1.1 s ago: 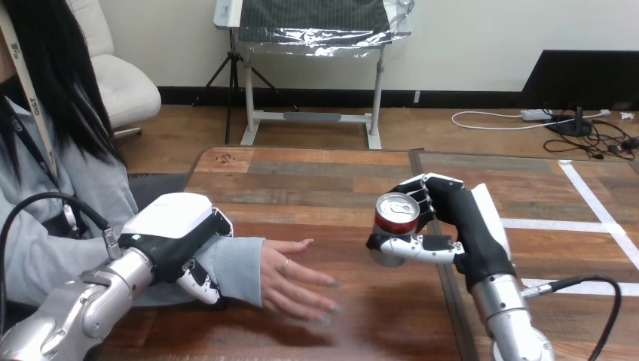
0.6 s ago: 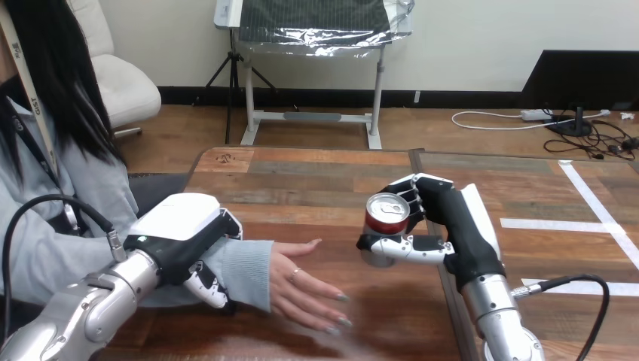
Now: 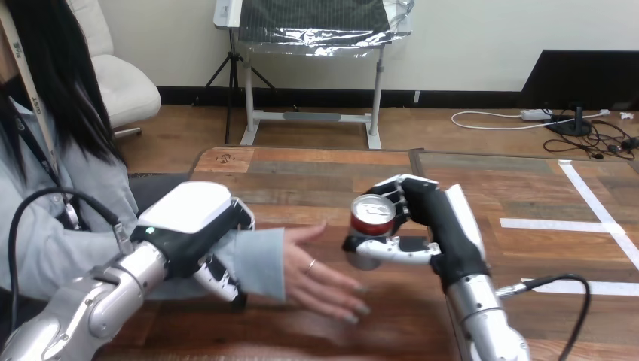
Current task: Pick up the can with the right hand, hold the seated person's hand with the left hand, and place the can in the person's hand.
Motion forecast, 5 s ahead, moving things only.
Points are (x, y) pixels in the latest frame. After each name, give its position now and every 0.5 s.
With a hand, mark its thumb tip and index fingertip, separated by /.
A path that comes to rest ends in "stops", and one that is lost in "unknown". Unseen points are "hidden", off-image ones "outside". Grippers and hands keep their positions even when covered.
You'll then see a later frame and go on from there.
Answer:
red and silver drink can: (369, 232) (356, 230) (344, 226) (335, 217) (330, 207) (330, 203) (332, 201) (332, 192) (329, 187) (326, 183) (324, 181)
left robot hand: (240, 303)/(247, 233) (243, 292)/(250, 223) (246, 281)/(253, 214) (247, 277)/(254, 210) (249, 275)/(256, 207) (252, 273)/(258, 204) (254, 272)/(260, 203) (257, 267)/(263, 196) (267, 262)/(273, 177) (278, 259)/(280, 158) (290, 264)/(275, 141)
right robot hand: (345, 244)/(359, 202) (333, 242)/(347, 199) (321, 239)/(335, 195) (312, 234)/(327, 187) (305, 226)/(323, 177) (303, 222)/(321, 173) (305, 218)/(323, 171) (304, 210)/(318, 161) (303, 215)/(327, 149) (304, 219)/(336, 138) (312, 215)/(349, 133)
person's hand: (326, 224)/(364, 289) (329, 211)/(367, 278) (329, 199)/(367, 266) (323, 199)/(360, 256) (318, 189)/(347, 241) (315, 183)/(346, 236) (321, 176)/(348, 232) (318, 167)/(350, 218) (314, 159)/(350, 208) (310, 153)/(349, 200) (308, 151)/(347, 196)

